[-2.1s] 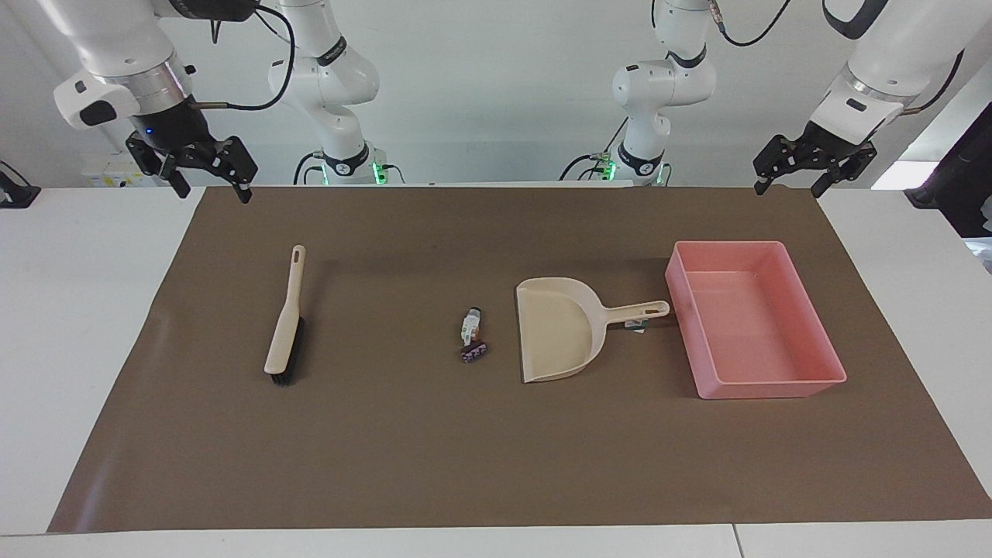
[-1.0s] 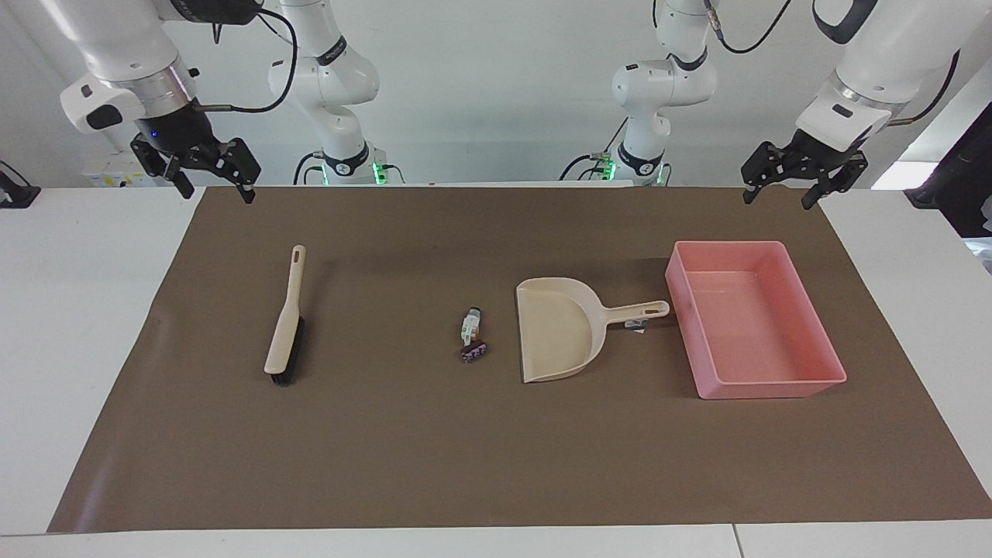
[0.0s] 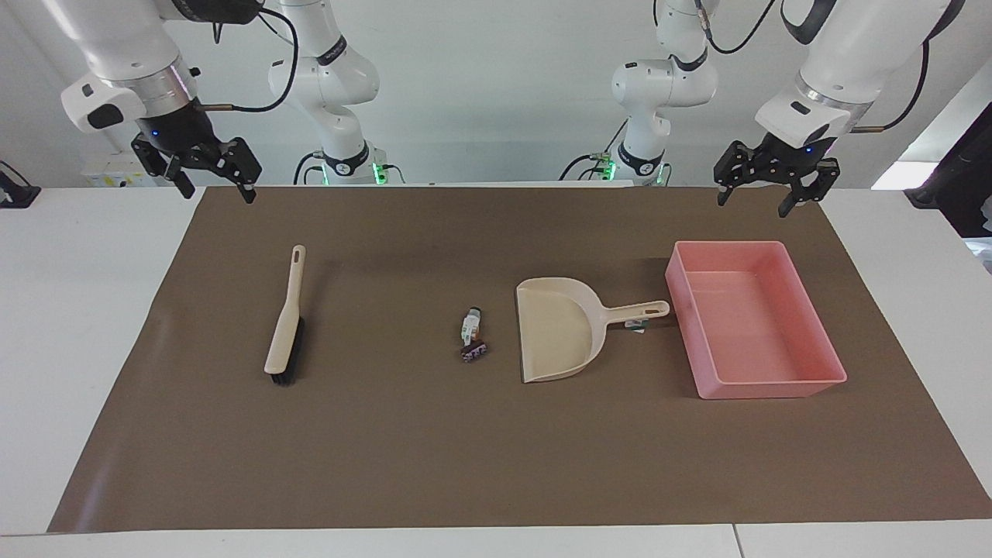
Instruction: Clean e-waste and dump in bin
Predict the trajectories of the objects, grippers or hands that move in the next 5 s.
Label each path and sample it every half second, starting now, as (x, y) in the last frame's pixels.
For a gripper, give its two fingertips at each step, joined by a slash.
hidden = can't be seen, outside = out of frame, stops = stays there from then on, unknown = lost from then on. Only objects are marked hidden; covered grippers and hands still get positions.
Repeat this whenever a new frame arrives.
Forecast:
beige hand brush: (287, 324) (287, 324) (287, 324) (287, 324) (287, 324) (287, 324) (287, 324) (289, 325) (301, 324) (342, 317) (404, 312)
robot's left gripper: (727, 200)/(784, 210) (729, 204)/(784, 207) (703, 197)/(756, 222) (663, 225)/(694, 262) (646, 255)/(667, 294) (629, 283)/(647, 321) (621, 298)/(639, 334) (623, 299)/(642, 334) (622, 299)/(640, 333) (621, 299)/(638, 333) (624, 309)/(633, 327)
robot's right gripper: (190, 193)/(247, 199) (199, 200)/(254, 205) (228, 230)/(279, 231) (260, 258)/(307, 257) (271, 272)/(315, 269) (272, 276)/(314, 274) (275, 280)/(316, 277) (289, 282)/(307, 281) (292, 279)/(304, 278) (340, 273)/(352, 272) (390, 267)/(402, 265)

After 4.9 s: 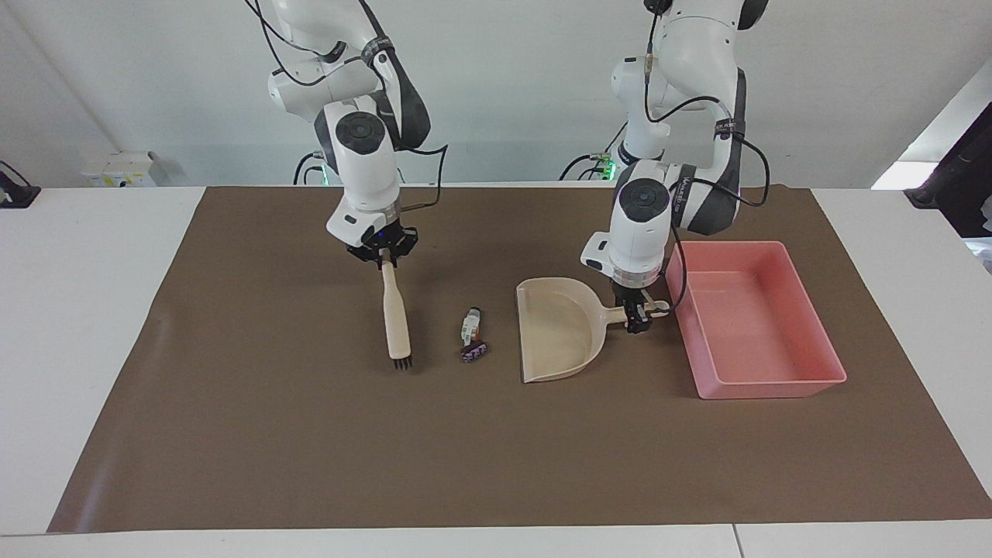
beige hand brush: (395, 310) (429, 316) (441, 321) (452, 316) (496, 299) (528, 286) (504, 276) (394, 305) (316, 318) (300, 318) (295, 319)
beige dustpan: (567, 327) (570, 338) (572, 336) (569, 327) (565, 321) (561, 318) (560, 318) (574, 319) (582, 318) (585, 319) (595, 321)
white and green push-button switch: (471, 325) (471, 325) (471, 325) (471, 325) (510, 312) (543, 302) (551, 302) (565, 304) (573, 301) (574, 303) (584, 304)
dark cylindrical capacitor: (473, 352) (473, 352) (473, 352) (478, 352) (514, 338) (546, 330) (554, 329) (568, 331) (578, 337) (585, 349) (598, 362)
robot's left gripper: (622, 305)/(635, 329) (625, 312)/(632, 324) (628, 310)/(634, 323) (625, 304)/(630, 316) (619, 295)/(623, 308) (616, 294)/(621, 307) (616, 294)/(620, 307) (631, 295)/(635, 308) (641, 292)/(646, 306) (643, 294)/(648, 308) (657, 298)/(663, 312)
robot's right gripper: (381, 268)/(393, 266) (415, 272)/(426, 271) (426, 275)/(437, 274) (436, 272)/(447, 271) (476, 264)/(487, 263) (516, 245)/(527, 241) (488, 232)/(499, 229) (392, 253)/(405, 254) (302, 268)/(315, 266) (288, 271)/(301, 270) (291, 272)/(303, 272)

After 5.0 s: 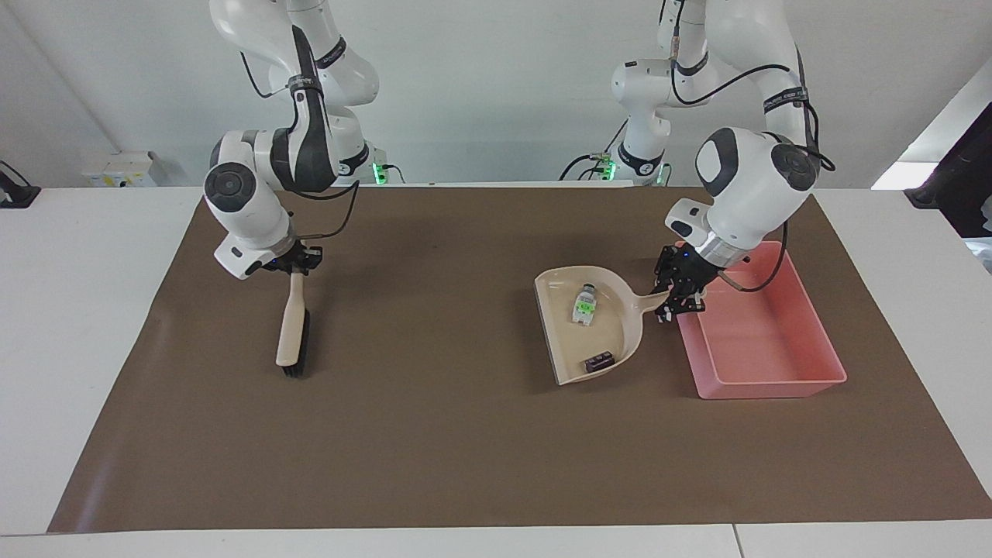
beige dustpan: (595, 321) (591, 319) (635, 310) (732, 307) (780, 298) (795, 288) (803, 284) (807, 278) (782, 275) (735, 282) (638, 307)
white and green push-button switch: (584, 304) (580, 304) (621, 295) (712, 290) (760, 282) (777, 273) (732, 302) (708, 313) (705, 313) hidden (705, 313)
dark cylindrical capacitor: (598, 363) (594, 361) (643, 354) (747, 352) (788, 339) (781, 321) hidden hidden hidden hidden hidden
robot's left gripper: (657, 298)/(663, 312) (652, 297)/(658, 311) (698, 285)/(706, 299) (798, 275)/(809, 289) (864, 257)/(877, 271) (874, 250)/(883, 264) (879, 246)/(886, 262) (888, 237)/(895, 252) (861, 233)/(868, 248) (815, 246)/(823, 261) (706, 280)/(711, 295)
robot's right gripper: (291, 273)/(304, 272) (293, 273)/(305, 273) (295, 276)/(307, 276) (290, 274)/(311, 273) (256, 268)/(304, 267) (215, 235)/(272, 237) (190, 185)/(247, 192) (182, 190)/(238, 198) (185, 189)/(242, 197) (198, 191)/(254, 195) (198, 191)/(254, 196)

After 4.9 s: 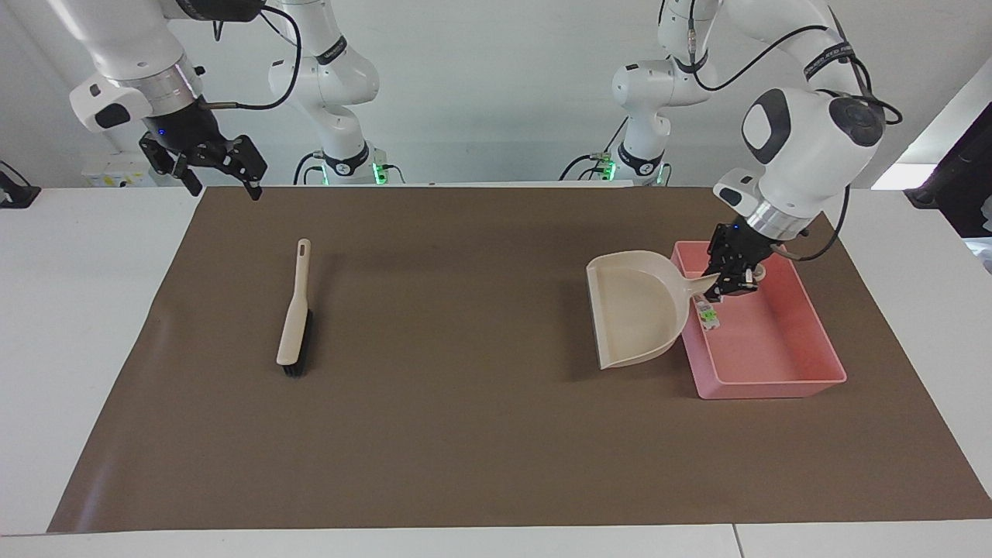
beige dustpan: (642, 307) (602, 312) (565, 314) (545, 319) stops
robot's left gripper: (715, 278)/(720, 293) (668, 288)/(673, 302) (624, 292)/(627, 305) (600, 298)/(603, 312) (600, 300)/(602, 313) (599, 300)/(603, 315) (601, 283)/(615, 319) (646, 254)/(680, 284) (713, 259)/(762, 276) (733, 249)/(787, 262) (761, 217)/(816, 226)

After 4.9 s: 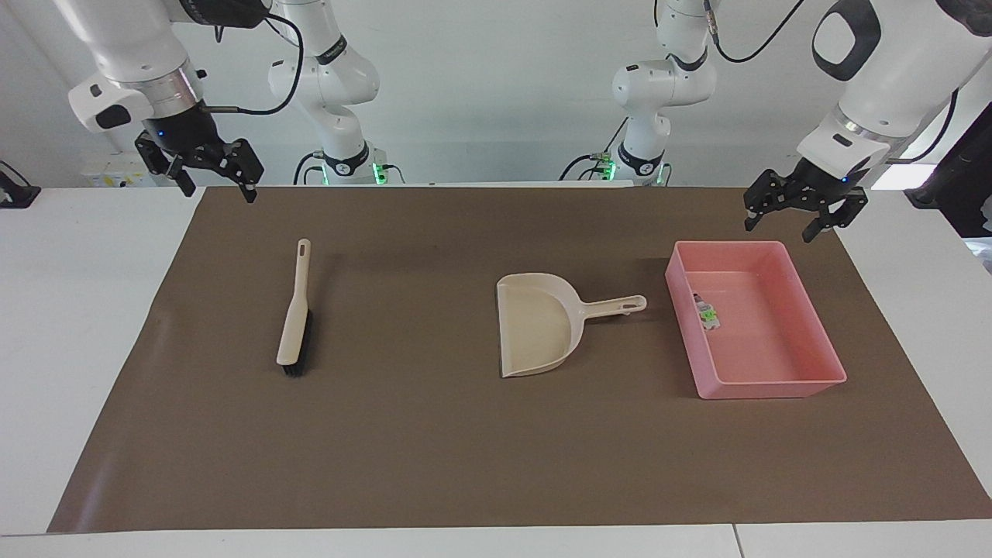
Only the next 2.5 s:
robot's left gripper: (752, 228)/(806, 237) (781, 195)/(834, 200) stops

